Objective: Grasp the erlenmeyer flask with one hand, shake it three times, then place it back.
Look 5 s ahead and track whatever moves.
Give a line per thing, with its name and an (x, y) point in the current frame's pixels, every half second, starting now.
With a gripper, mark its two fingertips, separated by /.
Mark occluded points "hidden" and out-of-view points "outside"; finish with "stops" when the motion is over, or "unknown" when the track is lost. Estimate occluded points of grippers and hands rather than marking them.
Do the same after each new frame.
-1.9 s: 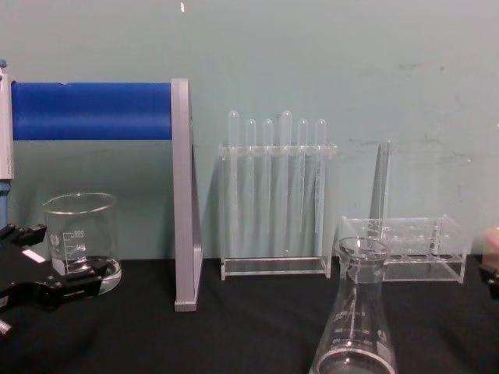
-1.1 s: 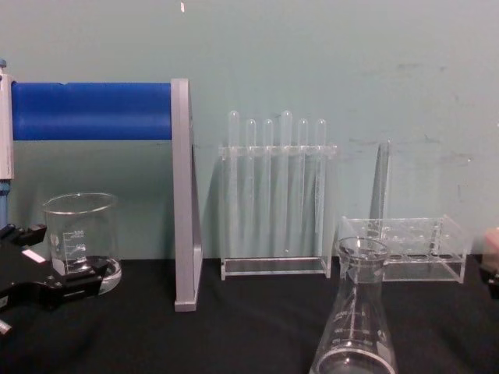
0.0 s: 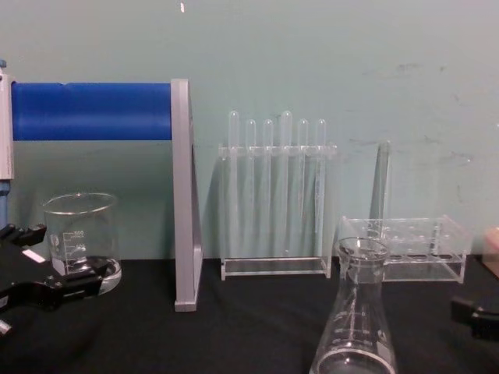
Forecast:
glass erlenmeyer flask: (356, 335) (356, 335) (356, 335) (356, 335) (356, 335) (356, 335) (356, 335) (357, 334) (357, 334) (355, 316) (358, 283)
robot's right gripper: (454, 304)/outside (411, 309)/(454, 273) (363, 306)/(404, 269) (339, 291)/(382, 257) (325, 287)/(368, 255) (320, 284)/(364, 253) (321, 283)/(365, 252) (328, 276)/(356, 257) (332, 273)/(353, 259) (331, 250)/(352, 236) (335, 217)/(356, 204)

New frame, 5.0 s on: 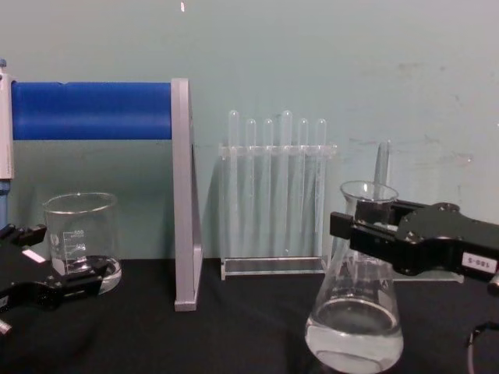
glass erlenmeyer flask: (358, 283) (356, 280) (337, 286) (306, 296) (257, 323) (296, 295) (331, 283) (366, 272) (352, 274) (284, 301) (291, 293)
robot's right gripper: (335, 217)/(356, 204) (334, 213)/(355, 200) (333, 214)/(354, 201) (280, 226)/(303, 212) (224, 251)/(249, 232) (270, 224)/(293, 208) (344, 207)/(365, 194) (382, 202)/(404, 190) (328, 207)/(351, 194) (247, 232)/(271, 215) (251, 227)/(274, 210)

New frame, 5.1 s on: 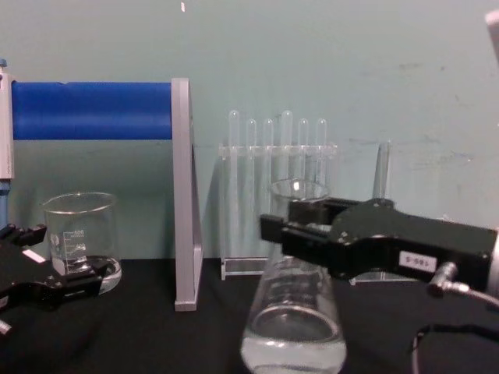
glass erlenmeyer flask: (296, 290) (379, 256) (439, 244) (414, 252) (329, 282) (346, 274) (363, 266) (380, 259) (438, 244) (428, 245) (401, 249)
robot's right gripper: (267, 219)/(290, 204) (365, 189)/(387, 179) (419, 183)/(443, 175) (394, 191)/(417, 182) (304, 213)/(327, 201) (258, 229)/(282, 215) (284, 217)/(307, 205) (359, 194)/(382, 185) (425, 181)/(449, 173) (442, 182)/(467, 175) (382, 184)/(406, 176)

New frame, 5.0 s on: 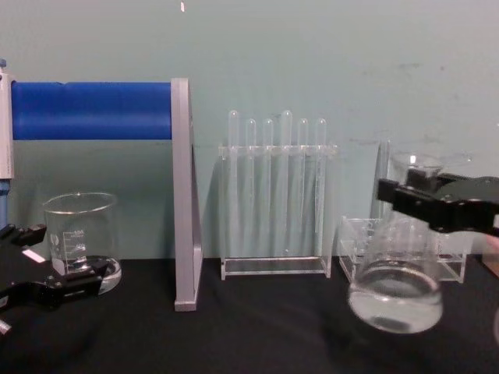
glass erlenmeyer flask: (401, 249) (361, 256) (357, 270) (350, 299) (348, 320) (347, 324) (346, 329) (347, 331) stops
robot's right gripper: (382, 184)/(406, 176) (341, 190)/(365, 181) (336, 205)/(359, 195) (328, 235)/(351, 225) (326, 257)/(348, 247) (324, 263)/(347, 253) (323, 266)/(346, 255) (321, 267)/(348, 254) (311, 273)/(359, 249) (310, 273)/(360, 249) (332, 301)/(380, 273)

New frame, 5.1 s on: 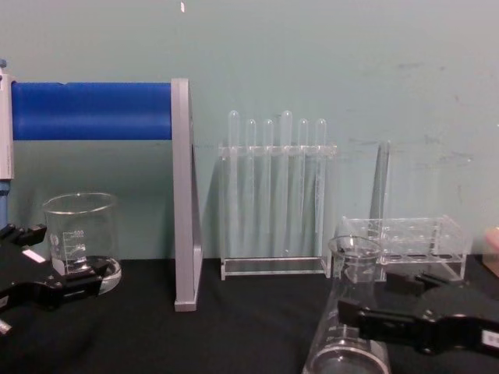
robot's right gripper: (344, 305)/(391, 277) (399, 297)/(447, 270) (453, 243)/outside (435, 234)/(495, 206) stops

